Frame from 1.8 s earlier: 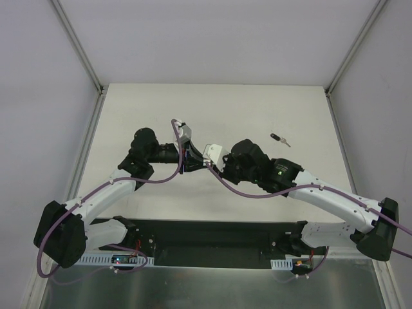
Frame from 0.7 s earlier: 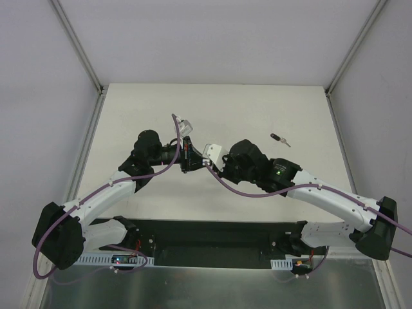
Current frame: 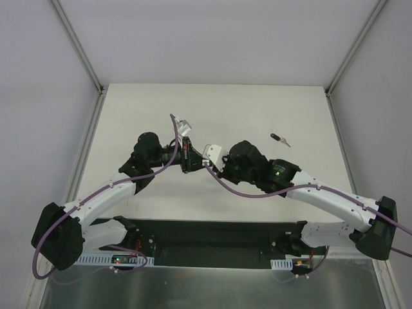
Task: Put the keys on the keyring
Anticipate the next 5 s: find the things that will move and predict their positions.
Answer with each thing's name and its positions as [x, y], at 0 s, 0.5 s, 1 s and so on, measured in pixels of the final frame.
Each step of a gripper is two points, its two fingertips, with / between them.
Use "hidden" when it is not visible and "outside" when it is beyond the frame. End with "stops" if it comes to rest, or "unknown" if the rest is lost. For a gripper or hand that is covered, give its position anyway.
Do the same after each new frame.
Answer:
robot's left gripper: [212, 162]/[212, 163] [212, 161]/[212, 161] [210, 158]/[210, 158] [209, 155]/[209, 155] [208, 151]/[208, 151] [208, 152]/[208, 152] [211, 153]/[211, 153] [213, 149]/[213, 149] stops
robot's right gripper: [221, 170]/[222, 168] [221, 168]/[221, 167] [220, 168]/[221, 166] [219, 167]/[219, 165] [216, 169]/[219, 161] [225, 170]/[233, 155] [225, 155]/[230, 145] [218, 156]/[221, 149] [215, 153]/[217, 147] [215, 152]/[217, 147] [215, 150]/[216, 148]

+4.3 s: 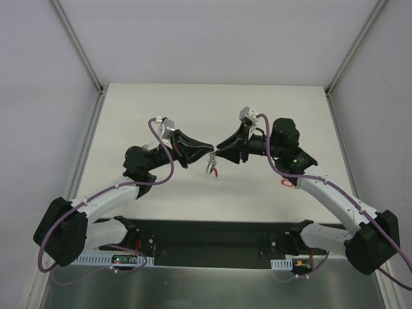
metal keyring holder with red grip: [212, 165] [211, 164] [213, 164] [213, 166] [213, 171] [212, 173] [211, 173] [212, 171] [220, 172] stops
robot's left gripper: [213, 146]/[213, 146] [213, 146]/[213, 147] [213, 146]/[213, 147] [213, 150]/[213, 150] [214, 154]/[214, 154] [214, 155]/[214, 157] [195, 146]/[199, 156] [176, 148]/[186, 154] [145, 155]/[158, 152] [132, 168]/[141, 162] [130, 189]/[136, 183]
robot's right gripper: [215, 152]/[217, 147] [215, 151]/[216, 147] [215, 150]/[215, 150] [215, 153]/[216, 152] [214, 158]/[215, 155] [214, 160]/[214, 160] [214, 160]/[214, 160] [216, 158]/[216, 158] [223, 161]/[223, 161] stops

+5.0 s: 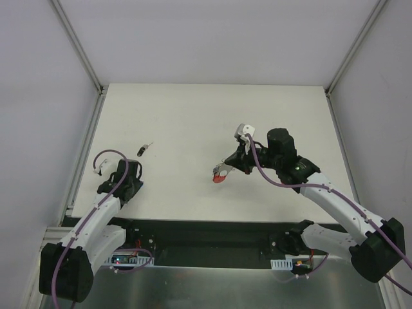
robot's left gripper: [130, 190]/[136, 184] [134, 189]/[138, 184] [144, 178]/[150, 172] [146, 164]/[154, 158] [129, 179]/[140, 170] [145, 179]/[155, 170] [151, 169]/[162, 164] [149, 168]/[155, 169] [147, 172]/[152, 173] stops

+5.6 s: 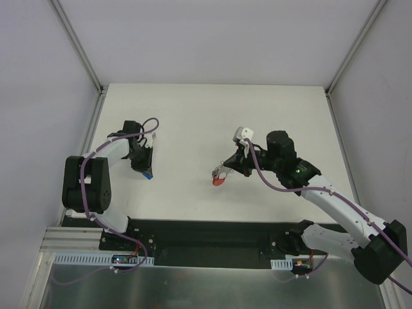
metal keyring holder with red grip: [221, 174] [221, 174] [220, 177] [216, 175] [208, 174] [204, 177] stops
key with blue tag: [147, 174] [150, 174] [172, 165] [186, 154] [192, 167] [195, 167] [197, 170] stops
robot's left gripper: [151, 173]/[152, 173] [155, 171]/[155, 171] [172, 159]/[172, 159] [188, 149]/[189, 149] [193, 161]/[193, 162] [195, 161]/[195, 161] [198, 163]/[198, 164] stops
robot's right gripper: [224, 163]/[224, 163] [224, 163]/[224, 163] [223, 166]/[223, 166] [218, 164]/[218, 164] [208, 163]/[208, 163] stops

